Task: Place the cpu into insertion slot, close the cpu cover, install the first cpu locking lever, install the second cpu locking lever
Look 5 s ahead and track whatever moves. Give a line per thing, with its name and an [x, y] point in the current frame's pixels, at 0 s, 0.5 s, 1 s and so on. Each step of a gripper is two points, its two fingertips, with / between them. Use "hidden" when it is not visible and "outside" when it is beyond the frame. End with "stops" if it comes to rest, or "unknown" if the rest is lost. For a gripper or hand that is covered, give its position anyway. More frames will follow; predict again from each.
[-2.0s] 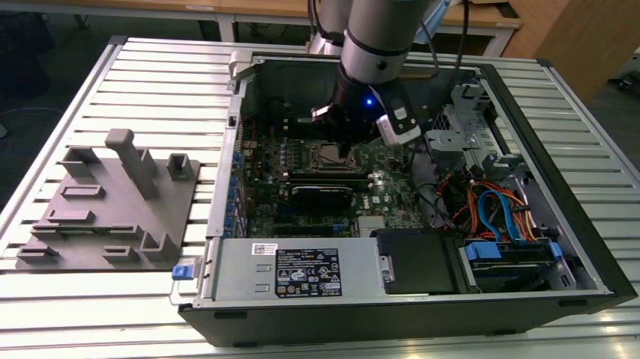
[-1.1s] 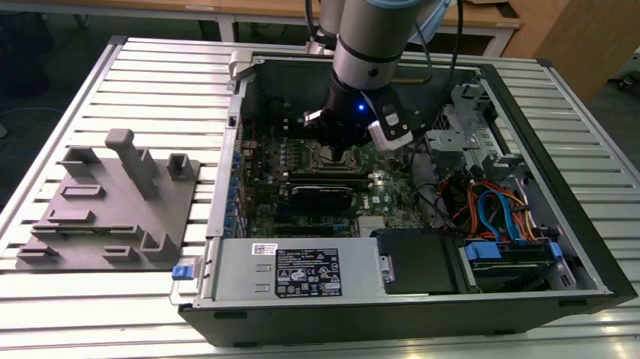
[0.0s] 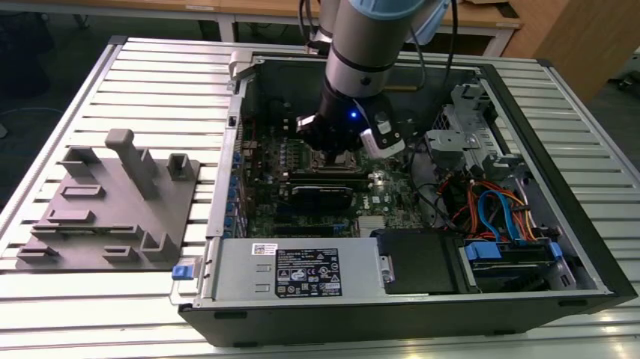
gripper: [329, 169]/[329, 169] [327, 171]/[327, 171] [323, 172]/[323, 172] [319, 174]/[319, 174] [318, 176]/[317, 176] [317, 176]/[317, 176] stops

